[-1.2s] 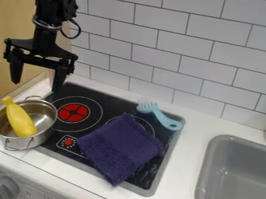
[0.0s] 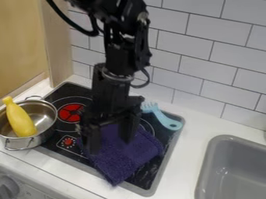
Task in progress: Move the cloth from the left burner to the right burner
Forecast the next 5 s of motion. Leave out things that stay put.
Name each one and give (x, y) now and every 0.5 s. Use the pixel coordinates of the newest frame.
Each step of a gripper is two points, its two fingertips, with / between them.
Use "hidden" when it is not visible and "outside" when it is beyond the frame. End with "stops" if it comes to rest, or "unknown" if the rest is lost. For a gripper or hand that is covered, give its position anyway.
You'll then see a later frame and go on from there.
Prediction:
purple cloth: (120, 148) (120, 149) (119, 147) (110, 134) (96, 113) (91, 99) (88, 95) (79, 95) (72, 97) stops
black robot gripper: (94, 154)/(127, 144) (100, 155)/(133, 144) (98, 158)/(133, 148) (90, 143)/(124, 137) (77, 121)/(109, 118) (72, 101)/(103, 102) (70, 90)/(99, 98) (58, 88)/(86, 99) (48, 83)/(76, 93) (46, 71)/(78, 80) (40, 74)/(74, 84)

